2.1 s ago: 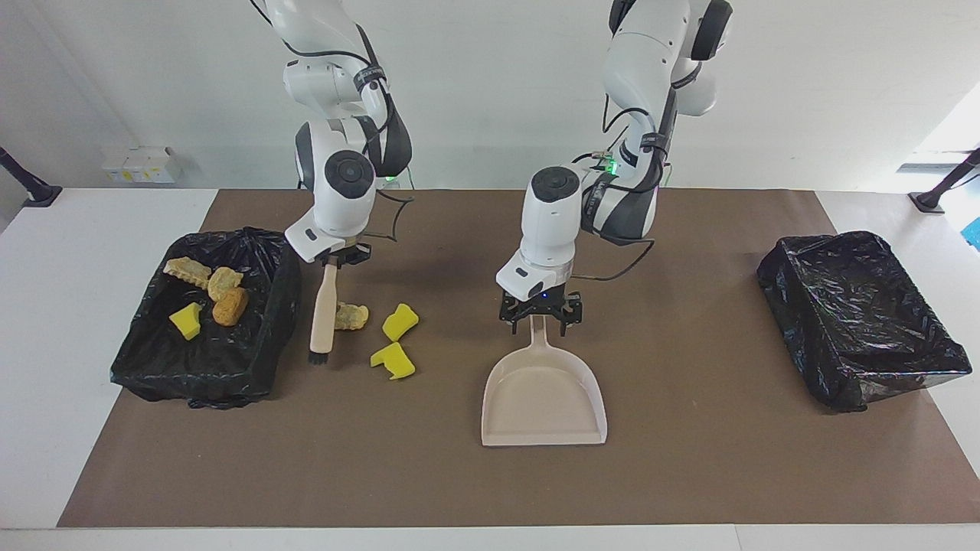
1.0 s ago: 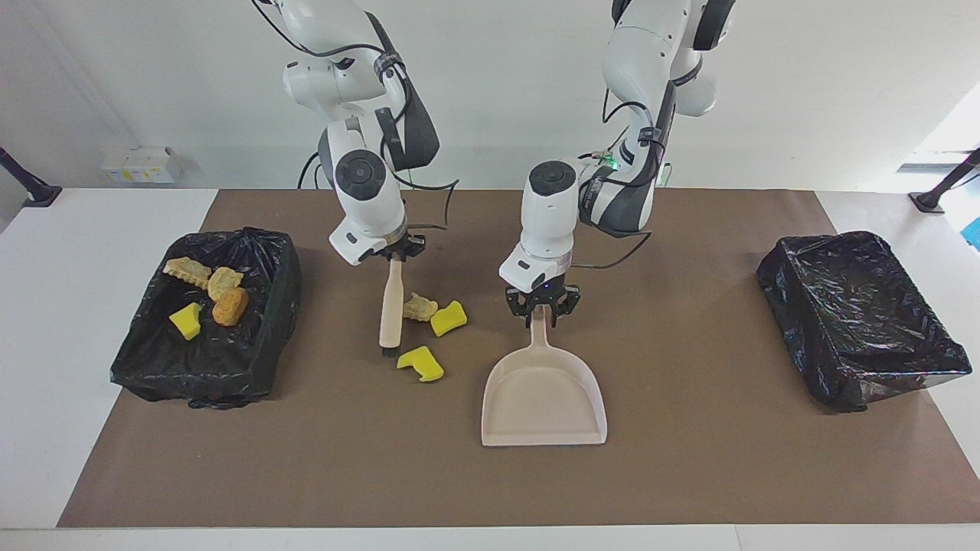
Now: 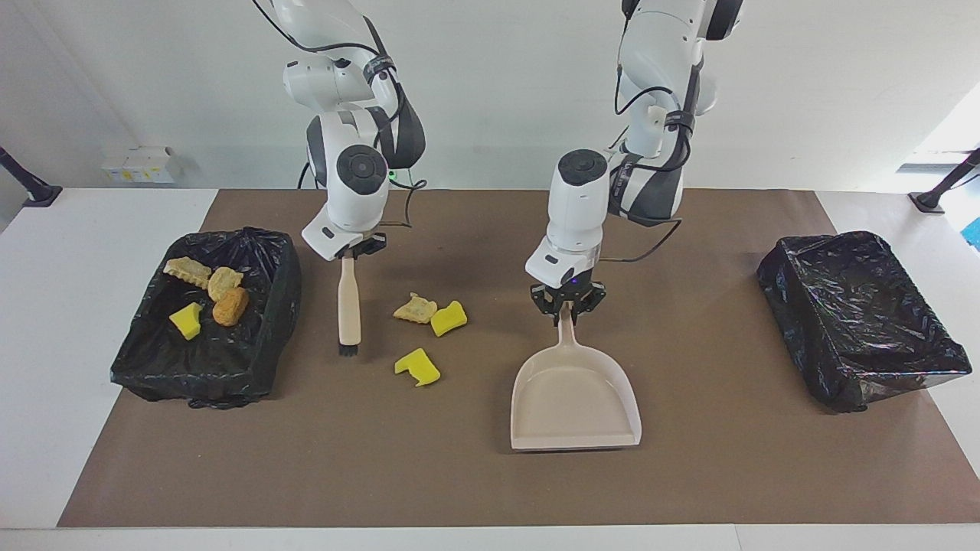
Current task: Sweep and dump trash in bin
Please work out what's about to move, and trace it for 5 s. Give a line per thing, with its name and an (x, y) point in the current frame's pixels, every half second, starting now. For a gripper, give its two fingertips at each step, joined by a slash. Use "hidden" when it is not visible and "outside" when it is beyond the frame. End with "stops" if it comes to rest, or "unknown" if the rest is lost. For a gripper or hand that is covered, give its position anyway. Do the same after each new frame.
beige hand brush: (349, 302) (398, 303) (439, 288) (408, 280) (429, 279) (498, 280) (454, 279) (366, 324) (393, 341) (444, 320) (476, 292)
beige dustpan: (574, 393) (616, 380) (605, 336) (581, 315) (576, 313) (550, 306) (538, 310) (550, 319) (553, 322) stops
yellow sponge chunk: (449, 318) (456, 317) (498, 318) (498, 318) (499, 319) (525, 329) (523, 335) (540, 349) (549, 352) stops
notched yellow sponge piece: (416, 366) (416, 366) (416, 366) (416, 366) (416, 366) (416, 366) (416, 366) (416, 366) (435, 359) (478, 342) (512, 327)
tan food scrap: (415, 309) (429, 305) (473, 297) (473, 297) (477, 297) (543, 292) (544, 297) (556, 302) stops
robot's left gripper: (616, 321)/(632, 323) (661, 305)/(674, 314) (672, 300)/(679, 312) (644, 289)/(649, 300) (633, 287)/(637, 298) (613, 292)/(615, 303) (603, 296)/(606, 307) (618, 298)/(623, 310) (622, 293)/(628, 304) (616, 293)/(622, 304) (611, 299)/(617, 310)
robot's right gripper: (365, 264)/(377, 264) (423, 253)/(434, 252) (443, 244)/(454, 244) (409, 235)/(420, 236) (458, 243)/(469, 243) (509, 239)/(519, 238) (455, 232)/(467, 232) (345, 275)/(358, 274) (370, 306)/(382, 304) (434, 277)/(445, 274) (489, 242)/(499, 239)

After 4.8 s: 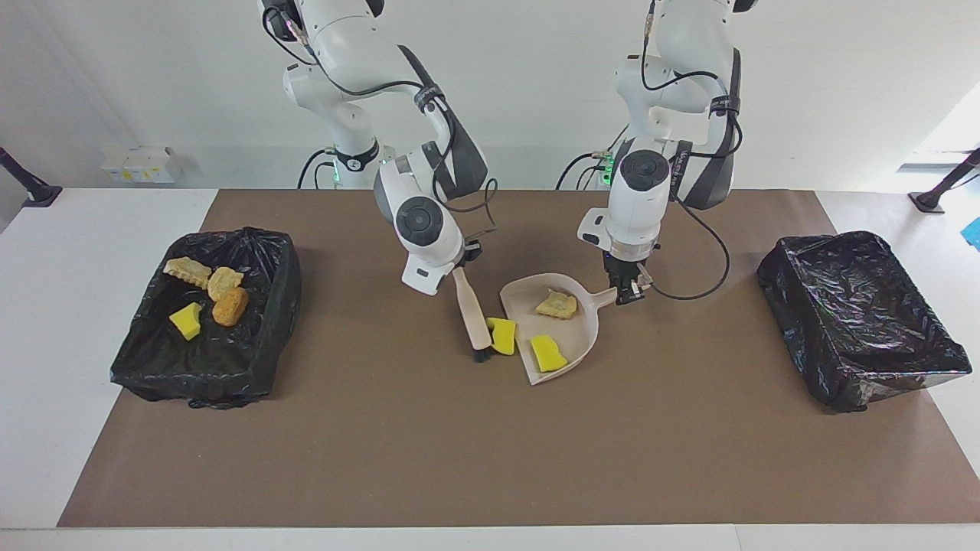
beige hand brush: (472, 309) (474, 271) (439, 250) (436, 245) (468, 244) (507, 243) (517, 248) stops
beige dustpan: (550, 323) (548, 331) (553, 335) (563, 338) (647, 319) (746, 295) (863, 263) (903, 270) (922, 271) (938, 252) (896, 263)
yellow sponge chunk: (547, 352) (551, 357) (557, 361) (568, 364) (651, 346) (751, 324) (872, 286) (906, 299) (901, 316) (904, 329) (916, 358)
notched yellow sponge piece: (501, 334) (524, 320) (530, 323) (539, 326) (621, 305) (718, 280) (834, 248) (857, 265) (834, 290) stops
tan food scrap: (556, 305) (554, 313) (561, 316) (568, 318) (650, 299) (748, 275) (865, 243) (890, 257) (867, 289) (876, 311) (885, 315)
robot's left gripper: (613, 295)/(619, 306) (613, 306)/(619, 316) (625, 311)/(632, 321) (676, 302)/(685, 314) (758, 293)/(768, 306) (849, 267)/(858, 279) (957, 234)/(969, 245) outside outside outside outside
robot's right gripper: (477, 251)/(488, 247) (470, 227)/(481, 225) (433, 201)/(445, 201) (454, 200)/(465, 200) (482, 205)/(493, 204) (504, 212)/(514, 212) (510, 215)/(520, 215) (508, 219)/(518, 219) (499, 225)/(522, 225) (469, 238)/(508, 240) (384, 263)/(430, 265)

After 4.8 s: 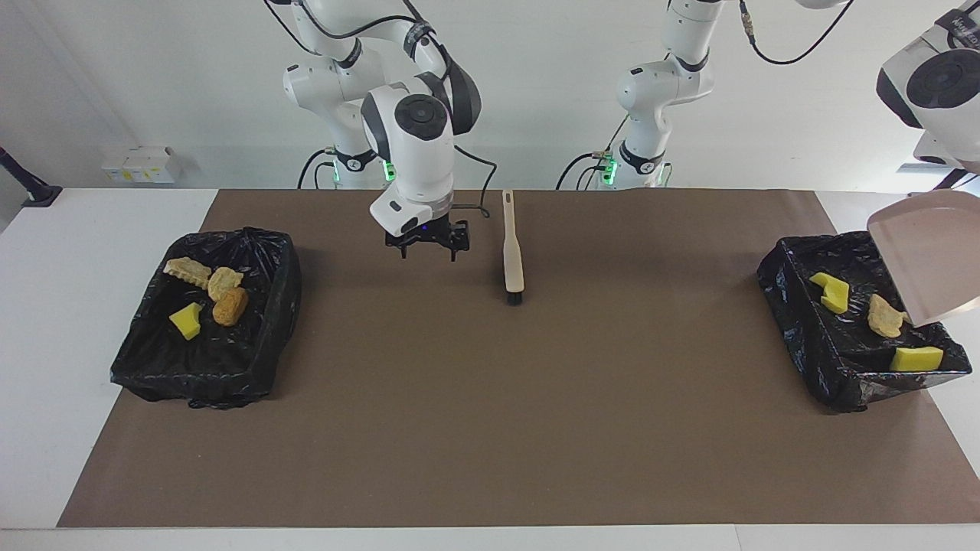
beige dustpan: (931, 254) (818, 282) (732, 321) (683, 356) (603, 380) (528, 390) (518, 396) stops
robot's left gripper: outside (905, 241)/(917, 253) (790, 272)/(804, 283) (683, 299)/(698, 305) (573, 310)/(588, 312) (506, 325)/(521, 325) (517, 328)/(554, 325) (611, 324)/(660, 323) (722, 287)/(777, 292) (736, 232)/(791, 240) (765, 217)/(821, 223)
robot's right gripper: (408, 255)/(453, 258) (338, 269)/(389, 270) (263, 213)/(320, 215) (224, 180)/(280, 183) (218, 181)/(274, 184) (208, 184)/(264, 188) (206, 186)/(262, 190) (210, 186)/(266, 190) (213, 186)/(268, 190) (224, 188)/(281, 190) (222, 188)/(278, 191)

